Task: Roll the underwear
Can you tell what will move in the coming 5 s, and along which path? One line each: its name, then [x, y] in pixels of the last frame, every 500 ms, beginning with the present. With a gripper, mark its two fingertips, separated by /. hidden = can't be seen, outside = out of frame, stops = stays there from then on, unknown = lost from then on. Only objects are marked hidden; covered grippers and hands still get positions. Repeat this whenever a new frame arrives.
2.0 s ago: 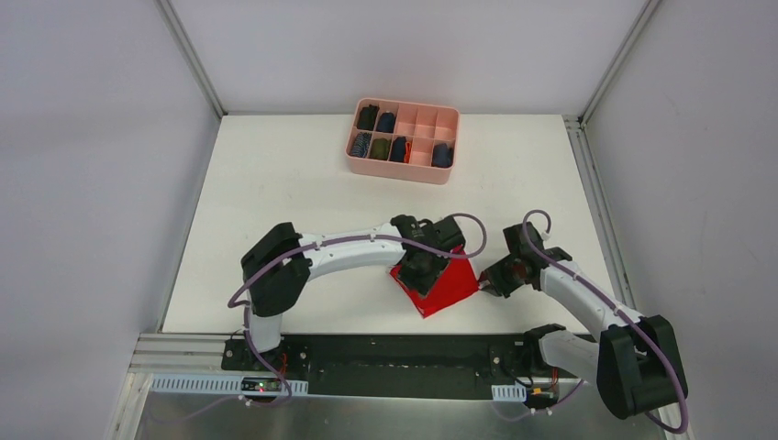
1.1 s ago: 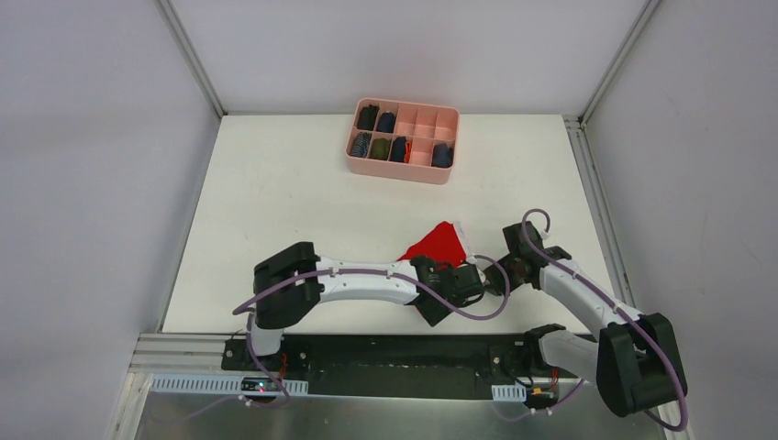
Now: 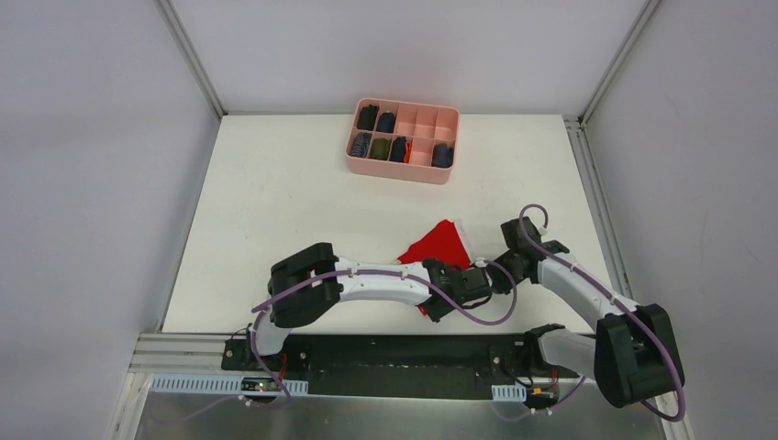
red underwear: [436, 270] [437, 268] [437, 266] [438, 264] [434, 262] [430, 260] [424, 257] [420, 254] [419, 250] stops
robot's left gripper: [427, 301]/[432, 309] [431, 304]/[432, 306] [433, 307]/[434, 309] [437, 297]/[438, 298] [431, 285]/[432, 286] [423, 279]/[424, 280] [412, 279]/[413, 279] [406, 277]/[408, 277] [392, 270]/[401, 271] [396, 237]/[397, 237] [405, 228]/[406, 227]
robot's right gripper: [480, 279]/[485, 286] [486, 278]/[494, 290] [481, 284]/[484, 288] [484, 264]/[484, 264] [472, 243]/[472, 243] [455, 230]/[455, 230] [439, 223]/[439, 223] [426, 221]/[426, 221] [423, 219]/[423, 219] stops

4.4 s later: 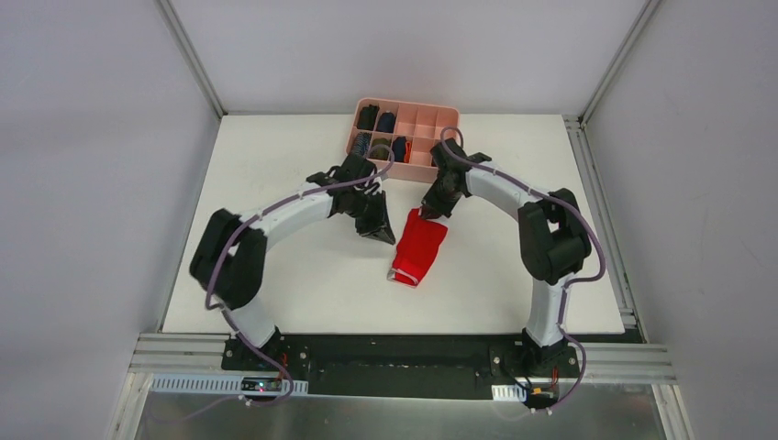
robot's left gripper: [394, 240]/[395, 240] [404, 228]/[405, 228] [405, 232]/[406, 232] [405, 232]/[406, 232] [402, 234]/[404, 233] [395, 225]/[400, 224] [411, 238]/[412, 238] [405, 268]/[406, 268] [399, 258]/[400, 258] [387, 261]/[389, 261] [393, 262]/[394, 262]
robot's right gripper: [423, 217]/[423, 217] [419, 217]/[419, 217] [415, 214]/[415, 214] [412, 218]/[412, 218] [408, 218]/[412, 220] [402, 204]/[415, 211] [459, 221]/[459, 221] [462, 249]/[462, 249] [423, 261]/[423, 261] [404, 271]/[404, 271] [421, 220]/[421, 220]

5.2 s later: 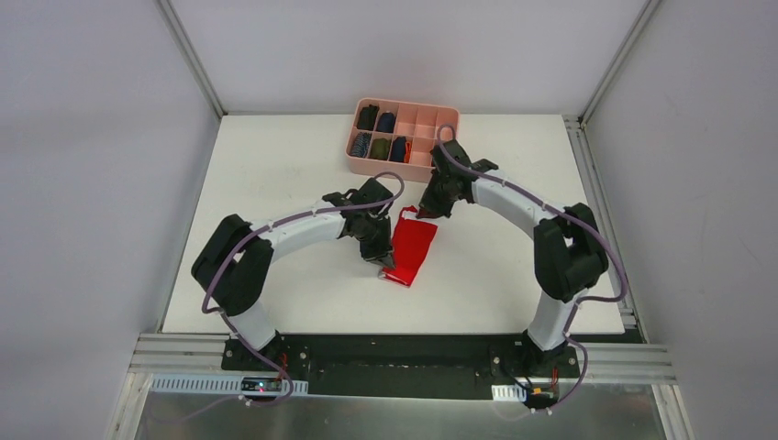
red underwear: [410, 247] [409, 247] [408, 248] [408, 249] [408, 249] [408, 248] [408, 248] [408, 248] [408, 248] [408, 254] [407, 265]
robot's left gripper: [394, 266]/[395, 266] [390, 269]/[391, 269] [388, 272]/[389, 272] [390, 256]/[391, 256] [384, 265]/[385, 265] [361, 227]/[364, 227] [317, 252]/[322, 249] [310, 260]/[319, 255] [309, 266]/[317, 261] [314, 292]/[334, 274] [339, 297]/[357, 278]
robot's right gripper: [419, 215]/[419, 215] [409, 219]/[409, 219] [415, 220]/[415, 220] [431, 216]/[431, 216] [428, 231]/[428, 231] [429, 213]/[444, 217] [387, 277]/[409, 269] [374, 273]/[391, 263] [381, 265]/[383, 264] [379, 274]/[379, 274] [381, 292]/[381, 292]

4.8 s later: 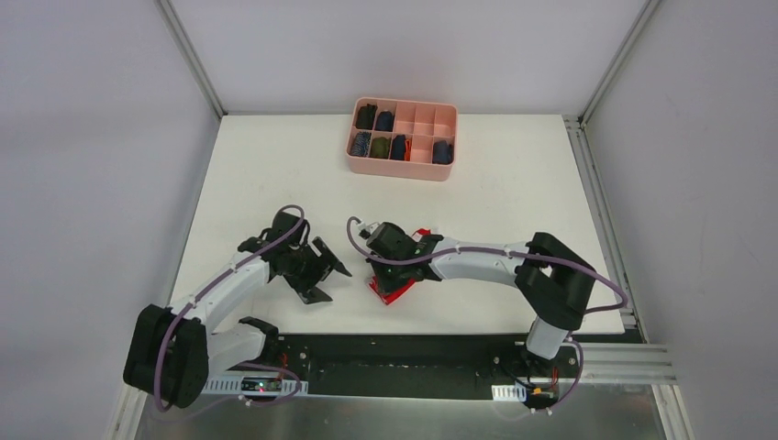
robot's left gripper: [331, 297]/[350, 274] [342, 292]/[356, 276] [357, 281]/[358, 281] [388, 274]/[389, 273] [385, 273]/[386, 273] [387, 270]/[388, 270] [359, 229]/[363, 226] [323, 247]/[328, 241] [322, 255]/[327, 249] [324, 278]/[339, 261] [352, 290]/[372, 270]
robot's right gripper: [381, 290]/[381, 290] [374, 291]/[387, 285] [402, 266]/[402, 266] [436, 252]/[436, 252] [422, 237]/[422, 237] [425, 231]/[425, 231] [392, 260]/[403, 258] [375, 292]/[387, 284] [380, 288]/[386, 283] [388, 285]/[388, 285] [390, 290]/[390, 290]

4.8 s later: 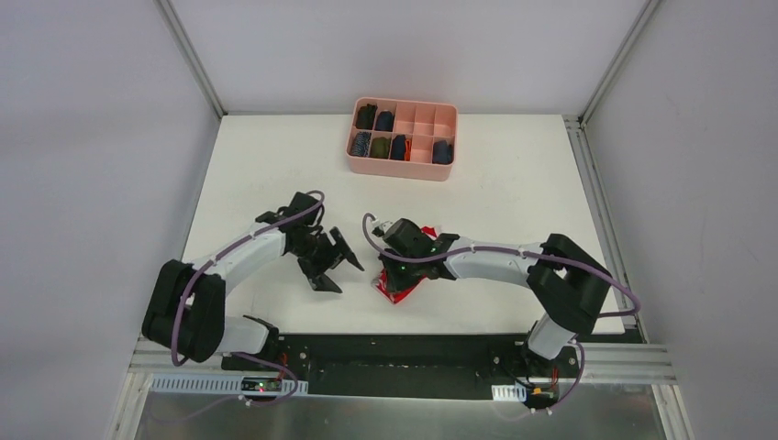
robot's left gripper: [341, 289]/[362, 269] [362, 291]/[378, 277] [373, 286]/[388, 272] [377, 289]/[392, 275] [386, 285]/[388, 284] [386, 278]/[387, 277] [370, 297]/[388, 284] [358, 278]/[387, 277] [369, 282]/[394, 290] [372, 283]/[396, 291] [381, 283]/[396, 286]
robot's right gripper: [389, 290]/[389, 290] [391, 290]/[391, 290] [391, 291]/[391, 291] [391, 291]/[391, 291] [391, 292]/[393, 292] [385, 279]/[395, 276] [418, 269]/[426, 270] [434, 259]/[442, 262] stops

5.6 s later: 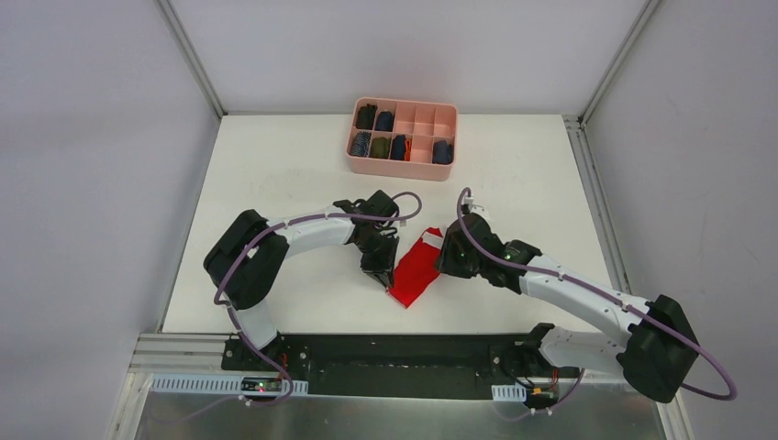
robot's left gripper: [391, 285]/[393, 285] [395, 286]/[397, 286] [396, 282]/[397, 282] [399, 279]/[400, 279] [398, 278]/[399, 278] [398, 278]/[399, 278] [395, 278]/[401, 275] [376, 280]/[403, 263] [379, 292]/[400, 270] [394, 289]/[408, 271] [386, 293]/[397, 276]
robot's right gripper: [435, 265]/[444, 266] [403, 291]/[414, 283] [398, 305]/[409, 288] [393, 299]/[402, 282] [400, 283]/[401, 282] stops

